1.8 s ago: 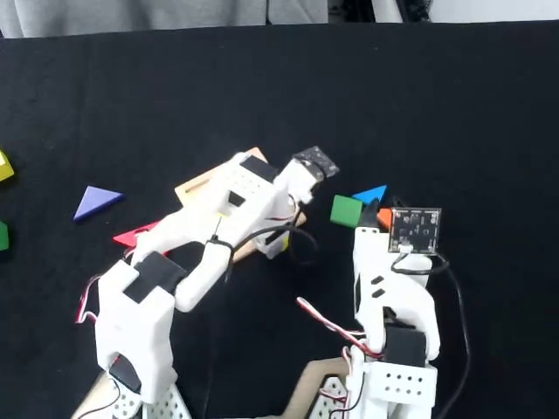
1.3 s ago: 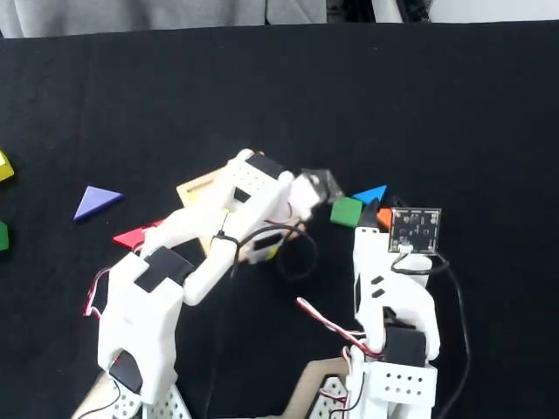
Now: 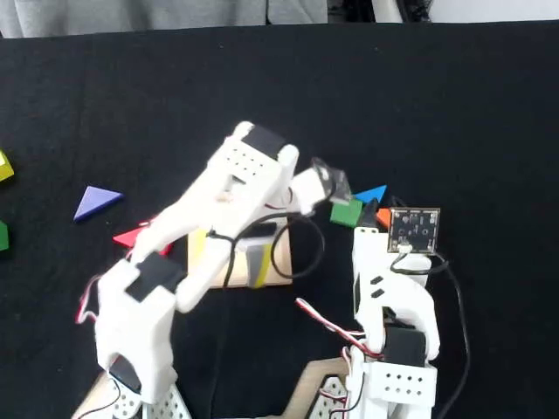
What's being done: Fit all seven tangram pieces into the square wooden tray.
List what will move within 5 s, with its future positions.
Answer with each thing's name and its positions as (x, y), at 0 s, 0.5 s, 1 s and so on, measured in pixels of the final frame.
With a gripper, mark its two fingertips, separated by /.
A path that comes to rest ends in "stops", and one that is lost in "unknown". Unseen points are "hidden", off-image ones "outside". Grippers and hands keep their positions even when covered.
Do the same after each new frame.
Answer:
large red triangle: (154, 237) (154, 237) (154, 237) (154, 237) (154, 237) (154, 237) (155, 237) (157, 235) (157, 233) (185, 203) (204, 237)
left gripper: (255, 287)/(239, 276) (206, 215)/(193, 214) (168, 221)/(146, 219) (161, 237)/(137, 221) (162, 257)/(138, 221) (164, 266)/(141, 223) (165, 265)/(146, 223) (169, 263)/(152, 227) (177, 256)/(155, 226) (226, 188)/(182, 197) (239, 212)/(197, 238)
right gripper: (374, 199)/(384, 201) (369, 198)/(383, 199) (369, 198)/(383, 199) (359, 201)/(374, 200) (348, 204)/(364, 200) (343, 205)/(360, 201) stops

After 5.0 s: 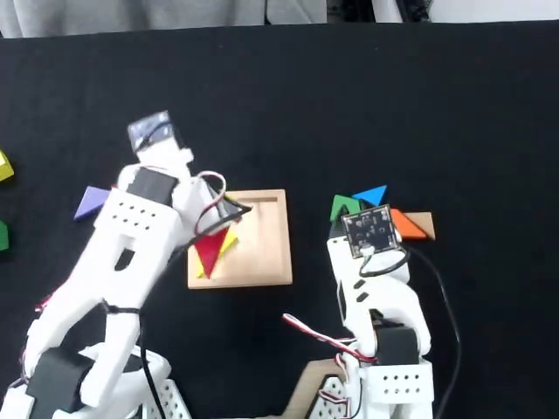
large red triangle: (204, 237) (243, 236) (250, 252) (251, 252) (255, 261) (258, 259) (261, 257) stops
left gripper: (239, 212)/(197, 238) (254, 204)/(226, 243) (269, 222)/(235, 257) (275, 228)/(236, 258) (279, 236)/(238, 264) (289, 227)/(232, 251) (298, 218)/(225, 239) (287, 212)/(221, 225) (264, 206)/(218, 211) (241, 201)/(215, 197) (248, 216)/(231, 208)
right gripper: (343, 205)/(360, 201) (343, 205)/(360, 201) (343, 205)/(360, 201) (343, 205)/(360, 201) (343, 205)/(360, 201) (343, 205)/(360, 201) (343, 205)/(360, 201) (337, 206)/(353, 201) (326, 207)/(342, 202) (316, 208)/(331, 203) (327, 216)/(341, 212)

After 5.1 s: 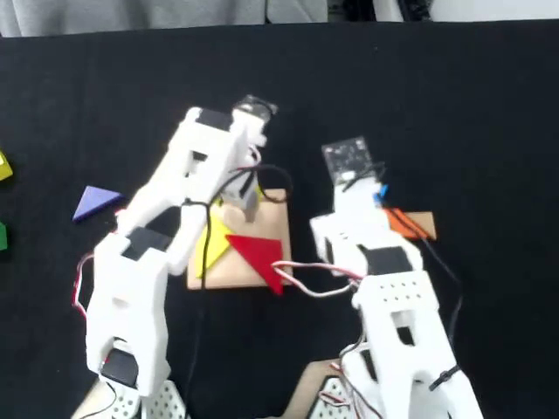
large red triangle: (262, 257) (263, 264) (263, 264) (263, 264) (263, 264) (251, 269) (244, 270) (242, 265) (239, 261) stops
left gripper: (252, 220)/(235, 212) (249, 242)/(238, 232) (245, 258)/(235, 247) (166, 255)/(152, 256) (140, 283)/(128, 284) stops
right gripper: (330, 218)/(344, 215) (335, 217)/(348, 214) (335, 217)/(348, 214) (294, 244)/(306, 237) (283, 253)/(293, 245) (273, 256)/(282, 248) (264, 271)/(273, 262) (261, 295)/(268, 284) (264, 284)/(271, 274) (263, 267)/(271, 257) (256, 243)/(265, 234)

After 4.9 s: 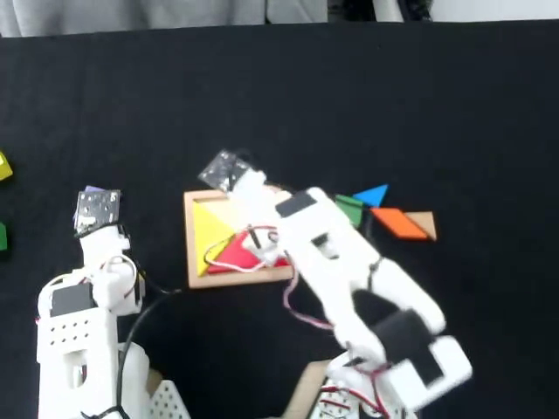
purple triangle: (95, 201) (95, 201) (95, 201) (95, 201) (95, 201) (95, 201) (97, 202) (107, 206) (131, 216) (139, 219) (139, 219)
left gripper: (141, 285)/(130, 285) (141, 285)/(130, 285) (141, 285)/(130, 285) (129, 273)/(118, 276) (118, 248)/(107, 250) (108, 221)/(97, 221) (101, 198)/(91, 197) (106, 193)/(95, 194) (139, 201)/(127, 200) (162, 222)/(146, 212) (183, 255)/(156, 235)
right gripper: (258, 244)/(266, 236) (252, 237)/(260, 229) (272, 231)/(281, 223) (280, 244)/(290, 236) stops

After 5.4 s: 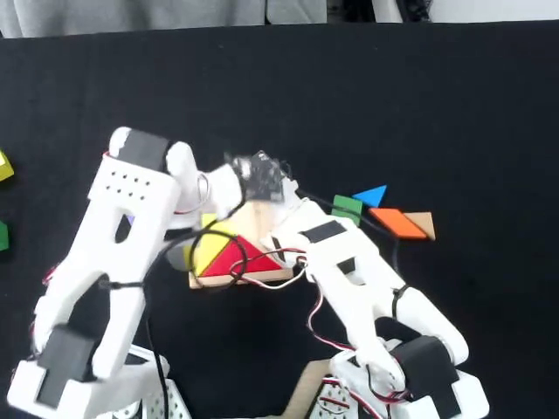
left gripper: (186, 270)/(150, 244) (179, 282)/(168, 232) (207, 294)/(203, 243) (234, 307)/(239, 253) (246, 316)/(240, 257) (227, 329)/(195, 264) (214, 300)/(178, 247) (169, 256)/(138, 242) (124, 211)/(97, 238) (127, 203)/(98, 234) (144, 203)/(109, 230)

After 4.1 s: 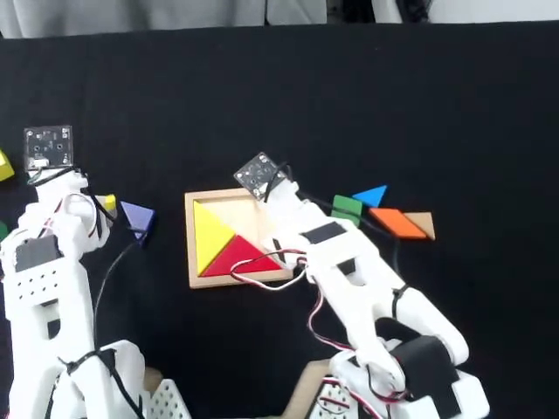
square wooden tray: (238, 237) (238, 237) (238, 237) (238, 237) (238, 237) (238, 237) (238, 237) (238, 237) (238, 237) (231, 237) (219, 235)
large yellow triangle: (210, 237) (210, 237) (210, 237) (210, 237) (210, 237) (210, 237) (210, 237) (210, 237) (210, 237) (204, 235) (191, 231)
large red triangle: (239, 260) (239, 260) (239, 260) (239, 260) (239, 260) (239, 260) (239, 260) (239, 260) (239, 260) (231, 260) (214, 259)
purple triangle: (139, 219) (139, 219) (139, 219) (139, 219) (139, 219) (137, 220) (139, 220) (155, 217) (182, 212) (188, 189) (216, 190)
left gripper: (114, 203)/(89, 237) (131, 203)/(100, 233) (147, 203)/(112, 229) (162, 204)/(122, 228) (169, 207)/(125, 234) (160, 210)/(121, 235) (159, 208)/(125, 230) (175, 207)/(143, 223) (204, 203)/(169, 214) (208, 175)/(174, 197) (238, 177)/(202, 195)
right gripper: (281, 248)/(291, 240) (281, 248)/(291, 240) (281, 248)/(291, 240) (281, 248)/(291, 240) (281, 248)/(291, 240) (281, 248)/(291, 240) (281, 248)/(291, 240) (287, 245)/(297, 238) (297, 241)/(307, 234) (282, 244)/(293, 236) (331, 216)/(344, 212)

